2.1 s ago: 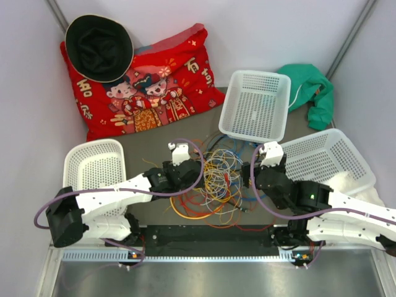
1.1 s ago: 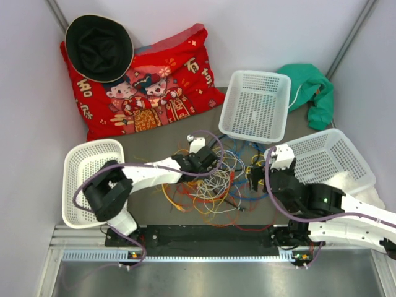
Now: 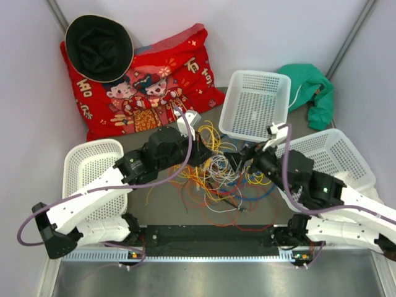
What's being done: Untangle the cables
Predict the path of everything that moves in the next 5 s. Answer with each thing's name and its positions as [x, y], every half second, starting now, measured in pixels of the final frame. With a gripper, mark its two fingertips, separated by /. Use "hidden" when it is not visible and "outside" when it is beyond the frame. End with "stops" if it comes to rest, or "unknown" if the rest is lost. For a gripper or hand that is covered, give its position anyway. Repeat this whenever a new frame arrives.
thin yellow wire: [192, 160] [192, 162] [192, 162] [191, 166] [190, 174] [193, 174] [186, 167] [183, 161] [183, 161] [184, 161] [219, 150]
thin yellow wire: [204, 161] [204, 163] [204, 164] [203, 167] [201, 173] [203, 174] [199, 166] [195, 164] [195, 164] [195, 164] [200, 164]
yellow network cable: [203, 162] [203, 165] [203, 166] [205, 167] [210, 169] [214, 171] stops
robot's left gripper: [213, 153]/[213, 153] [212, 161]/[212, 161] [211, 164]/[211, 164] [189, 151]/[203, 153] [172, 163]/[193, 162] [186, 175]/[199, 175] [194, 138]/[194, 138] [205, 124]/[205, 124] [207, 125]/[207, 125] [203, 128]/[203, 128] [170, 140]/[192, 137]
robot's right gripper: [226, 151]/[243, 145] [216, 148]/[226, 145] [213, 151]/[213, 151] [241, 122]/[241, 122] [254, 120]/[257, 119] [236, 147]/[246, 144] [231, 155]/[247, 149] [212, 158]/[223, 146] [191, 157]/[199, 149] [209, 141]/[209, 141] [256, 104]/[256, 104]

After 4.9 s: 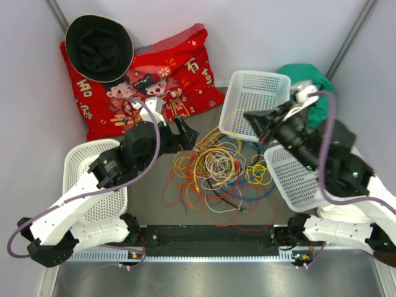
thin yellow wire: [210, 148] [258, 155] [242, 147] [248, 148] [272, 138] [308, 125] [324, 106] [237, 108] [243, 95] [251, 103] [251, 112]
thin yellow wire: [198, 164] [207, 162] [209, 162] [208, 162] [204, 162] [201, 162] stops
robot's left gripper: [175, 135]/[197, 132] [199, 154]/[213, 161] [210, 150]/[226, 163] [228, 141]/[228, 141] [191, 154]/[191, 154] [174, 169]/[174, 169] [165, 183]/[183, 175] [170, 175]/[187, 168] [169, 182]/[186, 175] [169, 186]/[186, 179] [171, 187]/[187, 181]
robot's right gripper: [245, 113]/[245, 113] [260, 108]/[260, 108] [253, 116]/[253, 116] [251, 125]/[251, 125] [302, 97]/[302, 97] [335, 86]/[335, 86] [349, 74]/[349, 74] [277, 45]/[277, 45] [280, 27]/[280, 27] [273, 60]/[273, 60] [247, 90]/[268, 96]

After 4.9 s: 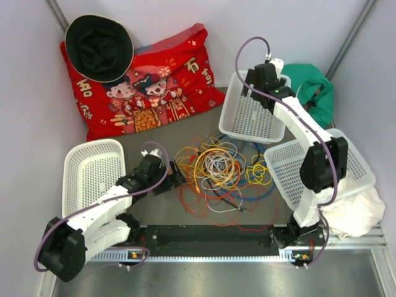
thin yellow wire: [198, 162] [198, 162] [198, 162] [197, 163] [199, 161] [204, 162] [209, 164] [201, 160] [201, 161] [201, 161] [197, 161]
robot's left gripper: [170, 188]/[187, 181] [175, 180]/[191, 173] [172, 181]/[189, 174] [166, 172]/[184, 166] [179, 144]/[193, 144] [207, 159]/[216, 166] [222, 166]/[222, 166] [210, 145]/[210, 145] [209, 147]/[209, 147] [209, 148]/[209, 148] [196, 148]/[196, 148]
robot's right gripper: [247, 90]/[267, 96] [216, 146]/[234, 142] [206, 187]/[220, 179] [210, 175]/[210, 175] [222, 178]/[222, 178] [220, 173]/[220, 173] [221, 171]/[221, 171] [230, 169]/[245, 158] [204, 168]/[215, 158] [200, 164]/[200, 164] [253, 134]/[253, 134]

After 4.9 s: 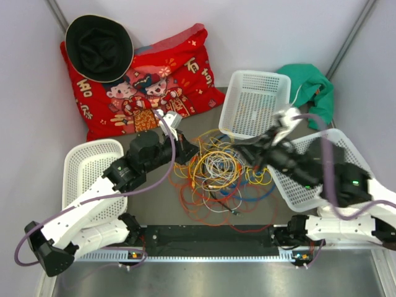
thin yellow wire: [199, 160] [189, 167] [190, 168] [190, 168] [190, 162] [199, 135] [203, 120] [215, 109] [208, 82] [246, 92] [255, 107]
robot's left gripper: [200, 147]/[200, 147] [174, 151]/[174, 151] [179, 157]/[179, 157] [180, 163]/[180, 163] [182, 152]/[182, 152] [193, 110]/[193, 110] [203, 98]/[203, 98] [206, 100]/[206, 100] [182, 112]/[201, 107] [157, 145]/[175, 137] [162, 169]/[179, 160]
robot's right gripper: [233, 143]/[233, 143] [293, 118]/[293, 118] [263, 92]/[263, 92] [258, 71]/[258, 71] [238, 86]/[261, 86] [235, 138]/[250, 133] [204, 153]/[216, 144] [192, 137]/[198, 133] [218, 108]/[218, 108] [260, 51]/[260, 51] [252, 82]/[252, 82]

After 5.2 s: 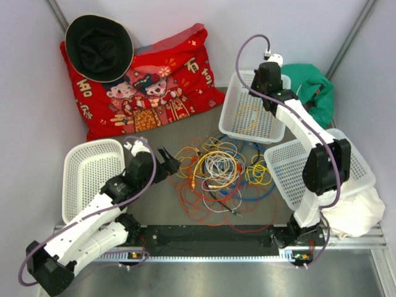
thin yellow wire: [252, 113] [251, 120] stops
red network cable: [213, 183] [213, 183] [213, 183] [213, 183] [213, 183] [213, 183] [213, 183] [213, 183] [213, 179] [208, 176] [209, 174]
robot's left gripper: [163, 172]/[180, 163] [165, 174]/[182, 165] [165, 175]/[181, 166] [165, 177]/[182, 168] [168, 179]/[185, 170] [166, 180]/[184, 172] [170, 183]/[189, 175] [175, 171]/[194, 170] [187, 170]/[187, 170] [184, 151]/[184, 151] [187, 150]/[187, 150]
robot's right gripper: [253, 87]/[253, 87] [259, 105]/[259, 105] [262, 89]/[262, 89] [245, 101]/[265, 105] [214, 159]/[231, 153] [200, 174]/[215, 165] [216, 170]/[233, 163] [231, 174]/[248, 168] [234, 173]/[252, 168] [234, 170]/[251, 164] [224, 166]/[238, 157]

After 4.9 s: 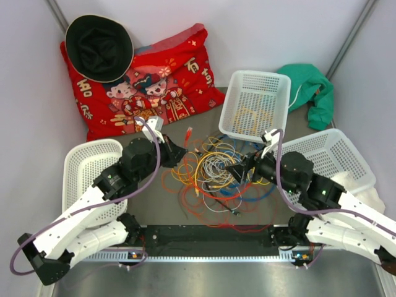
red network cable: [210, 175] [195, 166] [155, 152] [156, 139] [100, 157] [79, 164] [94, 177] [94, 185] stops
thin red wire: [226, 214] [224, 241] stops
robot's left gripper: [187, 150]/[187, 150] [170, 137]/[170, 137] [120, 139]/[120, 139] [116, 133]/[116, 133] [71, 153]/[71, 153] [52, 160]/[52, 160] [73, 180]/[73, 180] [84, 177]/[99, 157] [160, 175]/[180, 169] [197, 205]/[218, 211] [216, 213]/[227, 219]
robot's right gripper: [226, 166]/[240, 157] [230, 161]/[247, 152] [237, 163]/[256, 155] [235, 165]/[254, 157] [233, 169]/[250, 161] [227, 173]/[244, 165] [225, 175]/[242, 167] [225, 175]/[242, 167] [225, 177]/[242, 170] [230, 179]/[247, 171] [235, 180]/[252, 174]

